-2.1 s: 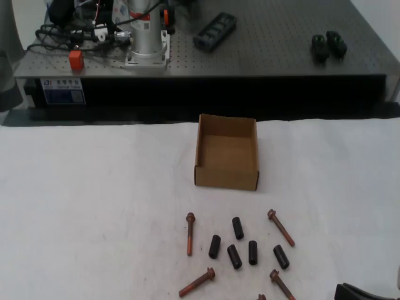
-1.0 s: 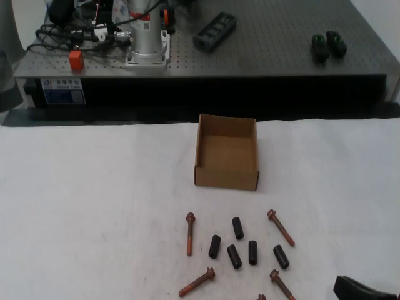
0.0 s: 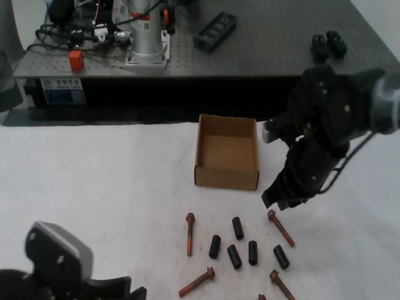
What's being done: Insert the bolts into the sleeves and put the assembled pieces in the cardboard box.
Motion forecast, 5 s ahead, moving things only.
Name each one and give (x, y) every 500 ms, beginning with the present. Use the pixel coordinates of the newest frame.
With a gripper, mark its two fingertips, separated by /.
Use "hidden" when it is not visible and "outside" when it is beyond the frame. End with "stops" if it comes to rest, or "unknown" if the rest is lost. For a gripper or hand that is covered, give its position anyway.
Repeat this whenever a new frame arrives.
copper-colored bolt: (281, 227) (281, 227) (281, 228) (318, 220) (341, 267) (343, 279) (308, 196) (272, 133) (261, 149) (257, 161) (242, 135)
black sleeve: (214, 247) (214, 247) (214, 247) (214, 247) (214, 247) (214, 246) (232, 234) (248, 215) (253, 207) (250, 202) (237, 156)
left gripper: (127, 279)/(144, 290) (139, 286)/(155, 296) outside (195, 229)/(216, 232) (200, 238)/(221, 246) (207, 249)/(218, 250) (229, 238)/(237, 241) (250, 220)/(257, 226) (255, 213)/(262, 218) (251, 208)/(258, 213) (239, 158)/(247, 163)
right gripper: (281, 208)/(295, 204) (276, 229)/(289, 220) (277, 230)/(286, 224) (311, 215)/(320, 211) (334, 263)/(343, 258) (336, 274)/(345, 269) (302, 192)/(310, 186) (267, 129)/(273, 123) (254, 143)/(261, 138) (250, 166)/(257, 160) (270, 168)/(277, 161)

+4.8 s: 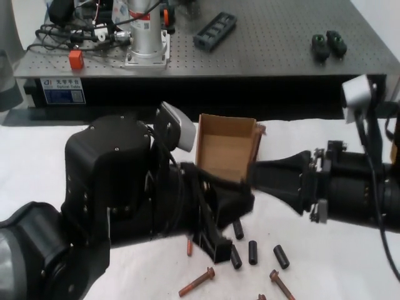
copper-colored bolt: (253, 156) (225, 103) (231, 122) (237, 141) (242, 156) (242, 156) (242, 156) (242, 156) (242, 156) hidden hidden
black sleeve: (244, 193) (227, 100) (232, 118) (238, 136) (243, 150) (243, 150) (243, 150) (243, 150) (243, 150) hidden hidden
copper-colored bolt: (198, 282) (198, 282) (198, 282) (198, 282) (198, 282) (198, 282) (198, 282) (198, 282) (198, 280) (248, 180) (266, 164)
black sleeve: (281, 257) (281, 257) (281, 257) (281, 257) (281, 257) (284, 255) (292, 241) (300, 230) (302, 226) (280, 264) (264, 219)
left gripper: (246, 197)/(252, 202) (228, 99)/(238, 105) (228, 119)/(241, 123) (227, 139)/(243, 140) (217, 136)/(238, 136) (192, 161)/(216, 170) (192, 230)/(210, 241) (197, 281)/(208, 288) (198, 282)/(204, 287) (249, 170)/(257, 174) (267, 150)/(275, 154)
right gripper: (248, 177)/(256, 170) (302, 156)/(309, 148) (299, 187)/(310, 183) (296, 219)/(310, 219) (283, 246)/(301, 249) (283, 257)/(295, 255) (288, 247)/(297, 243) (295, 235)/(305, 231) (297, 231)/(308, 227) (272, 264)/(280, 259) (254, 218)/(262, 214)

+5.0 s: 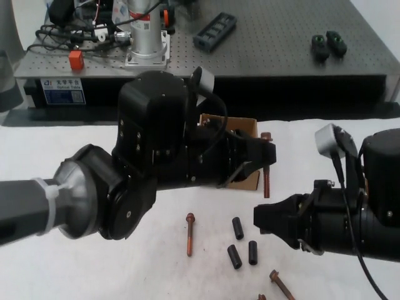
copper-colored bolt: (266, 164) (265, 156) (263, 154) (270, 175) (276, 141) (259, 130) (235, 155) (234, 157) (234, 157) (234, 157) hidden
black sleeve: (264, 219) (265, 203) (263, 201) (270, 184) (276, 135) (259, 126) (233, 151) (232, 153) (232, 153) (232, 153) hidden
copper-colored bolt: (190, 233) (190, 233) (190, 233) (190, 233) (190, 233) (190, 233) (190, 233) (190, 233) (182, 214) (172, 191) (163, 176)
left gripper: (267, 150)/(275, 154) (265, 139)/(274, 143) (263, 139)/(272, 142) (255, 140)/(282, 149) (215, 150)/(240, 160) (187, 172)/(204, 182) (180, 198)/(196, 208) (178, 224)/(199, 228) (172, 208)/(190, 211) (165, 181)/(178, 186) (159, 163)/(169, 168)
right gripper: (254, 218)/(262, 214) (256, 202)/(263, 197) (253, 199)/(261, 196) (261, 182)/(268, 178) (269, 135)/(276, 130) (255, 128)/(263, 126) (236, 144)/(247, 144) (255, 90)/(273, 88) (251, 133)/(270, 129) (241, 200)/(259, 193) (235, 233)/(245, 229)

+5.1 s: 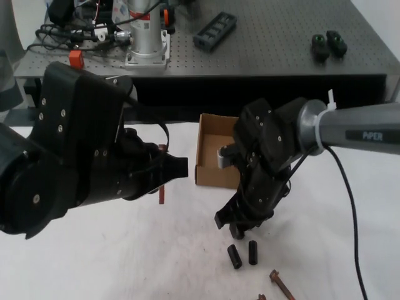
copper-colored bolt: (162, 174) (174, 169) (216, 137) (221, 146) (223, 153) (234, 156) (250, 110) (234, 154) hidden hidden (216, 165)
black sleeve: (238, 228) (237, 221) (254, 244) (225, 209) (225, 189) (233, 149) (249, 101) (232, 150) hidden hidden (213, 163)
copper-colored bolt: (261, 298) (261, 298) (261, 298) (261, 298) (261, 298) (261, 298) (261, 298) (261, 298) hidden hidden (164, 268)
left gripper: (157, 161)/(168, 165) (169, 157)/(179, 161) (214, 125)/(223, 129) (221, 135)/(228, 138) (221, 138)/(231, 141) (208, 143)/(231, 149) (184, 188)/(209, 206) (220, 267)/(233, 286) (240, 297)/(261, 297) (208, 280)/(224, 283) (175, 264)/(188, 268)
right gripper: (234, 236)/(242, 232) (232, 227)/(241, 224) (248, 246)/(254, 240) (218, 210)/(225, 204) (217, 190)/(224, 184) (225, 151)/(233, 145) (241, 104)/(251, 101) (233, 143)/(247, 143) (246, 107)/(264, 102) (246, 157)/(264, 151) (246, 206)/(264, 200)

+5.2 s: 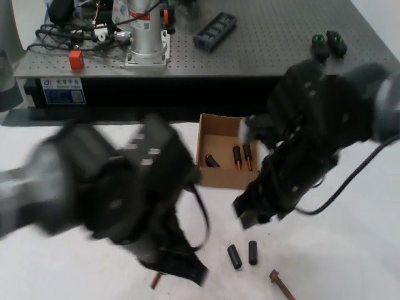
copper-colored bolt: (164, 268) (151, 237) (154, 214) (192, 176) (231, 138) (238, 127) (236, 125) (235, 123) (241, 127) (243, 134) (237, 145)
black sleeve: (234, 257) (233, 257) (232, 258) (233, 227) (234, 195) (235, 190) (239, 184) (239, 178) (242, 159) (242, 145) (236, 145)
left gripper: (162, 257)/(173, 262) (151, 224)/(161, 230) (153, 199)/(163, 205) (193, 160)/(202, 165) (232, 121)/(240, 125) (239, 110)/(247, 113) (237, 106)/(244, 109) (236, 104)/(243, 107) (237, 108)/(248, 110) (229, 119)/(244, 124) (204, 141)/(223, 151)
right gripper: (246, 226)/(264, 220) (231, 256)/(246, 252) (226, 268)/(238, 262) (227, 234)/(236, 228) (227, 200)/(234, 194) (228, 194)/(234, 188) (232, 189)/(239, 182) (232, 182)/(239, 176) (235, 163)/(242, 156) (236, 148)/(244, 143) (232, 147)/(241, 146)

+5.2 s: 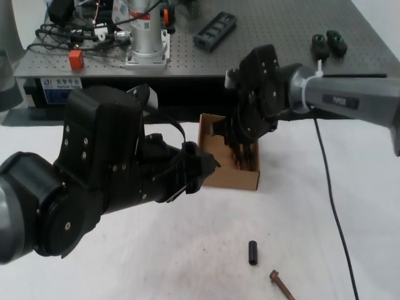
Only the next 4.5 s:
copper-colored bolt: (235, 150) (224, 154) (222, 154) (224, 154) (224, 154) hidden hidden hidden (224, 154) (224, 154)
black sleeve: (233, 145) (222, 150) (221, 151) (223, 150) hidden hidden hidden hidden (223, 150) (223, 150)
copper-colored bolt: (283, 287) (283, 287) (283, 287) (283, 287) (335, 276) (362, 272) (359, 268) (311, 199) (259, 152) (270, 137)
black sleeve: (252, 253) (252, 253) (252, 253) (252, 253) (252, 253) (252, 253) (251, 252) (244, 249) (264, 211) (258, 202)
left gripper: (193, 151)/(214, 164) (190, 154)/(211, 168) (189, 155)/(211, 169) (191, 167)/(212, 182) (231, 232)/(249, 230) (241, 247)/(264, 255) (247, 259)/(257, 259) (239, 256)/(250, 256) (265, 212)/(273, 217) (258, 202)/(267, 208)
right gripper: (229, 147)/(240, 147) (254, 119)/(272, 117) (272, 273)/(290, 269) (282, 299)/(292, 294) (330, 276)/(341, 272) (356, 266)/(366, 261) (353, 262)/(362, 257) (304, 194)/(312, 188) (253, 147)/(259, 141) (262, 133)/(269, 127)

